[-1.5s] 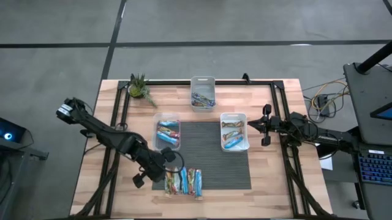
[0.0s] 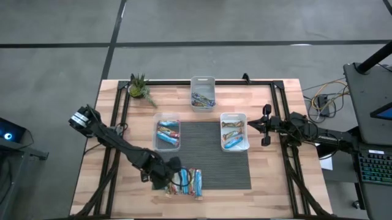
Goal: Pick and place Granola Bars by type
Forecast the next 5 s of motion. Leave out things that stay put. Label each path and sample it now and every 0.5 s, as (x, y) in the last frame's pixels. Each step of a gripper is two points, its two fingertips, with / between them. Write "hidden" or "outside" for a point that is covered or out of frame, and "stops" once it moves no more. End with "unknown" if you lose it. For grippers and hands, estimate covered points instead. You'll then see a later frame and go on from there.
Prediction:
green and brown granola bar: (168, 183) (168, 183) (168, 184) (169, 184) (170, 184) (172, 184) (176, 181) (182, 175) (192, 166) (207, 156) (222, 147)
robot's left gripper: (173, 174)/(167, 177) (174, 175)/(168, 177) (173, 175)/(167, 176) (172, 174)/(167, 176) (170, 175)/(169, 176) (174, 175)/(173, 176) (177, 168)/(176, 169) (179, 166)/(179, 166) (191, 156)/(190, 156) (201, 147)/(200, 148) (218, 139)/(218, 140)

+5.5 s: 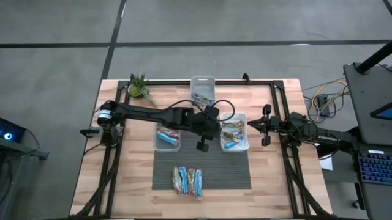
green and brown granola bar: (231, 136) (232, 128) (235, 126) (240, 129) (237, 132) (235, 134) stops
robot's left gripper: (220, 130)/(220, 130) (221, 125)/(220, 126) (227, 124)/(227, 124) (233, 126)/(233, 127) (229, 131)/(229, 131) (229, 132)/(229, 133) (230, 130)/(230, 131) stops

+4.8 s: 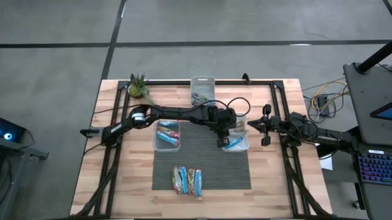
robot's left gripper: (229, 130)/(229, 132) (229, 128)/(230, 133) (227, 129)/(228, 133) (219, 132)/(220, 137) (206, 140)/(206, 145) (190, 153)/(188, 158) (185, 161)/(181, 166) (179, 163)/(175, 168) (174, 171)/(169, 176) (174, 177)/(167, 180) (181, 175)/(174, 178)

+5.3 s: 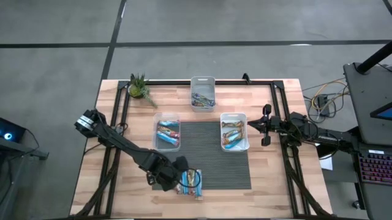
pink and light blue granola bar: (176, 180) (176, 180) (176, 181) (175, 181) (175, 181) (176, 181) (176, 181) (177, 182) (180, 182) (194, 177) (203, 173)
robot's left gripper: (180, 174)/(173, 178) (180, 171)/(173, 175) (181, 171)/(175, 174) (181, 172)/(175, 175) (180, 172)/(176, 174) (178, 173)/(174, 175) (177, 174)/(174, 176) (179, 175)/(176, 176) (180, 174)/(178, 176) (192, 170)/(190, 172) (202, 160)/(200, 162)

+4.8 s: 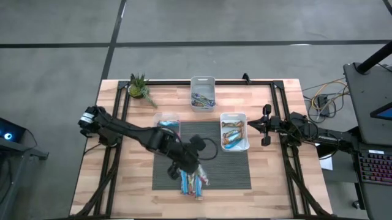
pink and light blue granola bar: (202, 174) (206, 169) (213, 154) (200, 146) (185, 140) (176, 136) (171, 134) (167, 137) (167, 140) (167, 145) (167, 145)
robot's left gripper: (200, 163)/(198, 165) (206, 159)/(204, 161) (212, 144)/(211, 147) (191, 137)/(190, 139) (177, 131)/(176, 134) (170, 129)/(169, 132) (162, 132)/(162, 134) (161, 136)/(161, 138) (162, 136)/(162, 139) (162, 136)/(162, 140) (169, 139)/(170, 143)

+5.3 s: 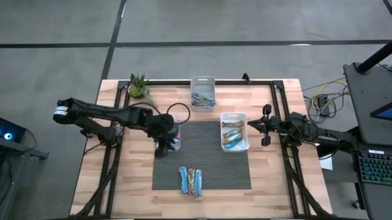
robot's left gripper: (176, 143)/(176, 148) (180, 153)/(176, 162) (180, 175)/(172, 183) (185, 179)/(176, 187) (186, 177)/(178, 184) (190, 175)/(181, 181) (189, 173)/(181, 177) (188, 172)/(180, 176) (189, 173)/(181, 177) (187, 173)/(181, 176) (185, 174)/(181, 177)

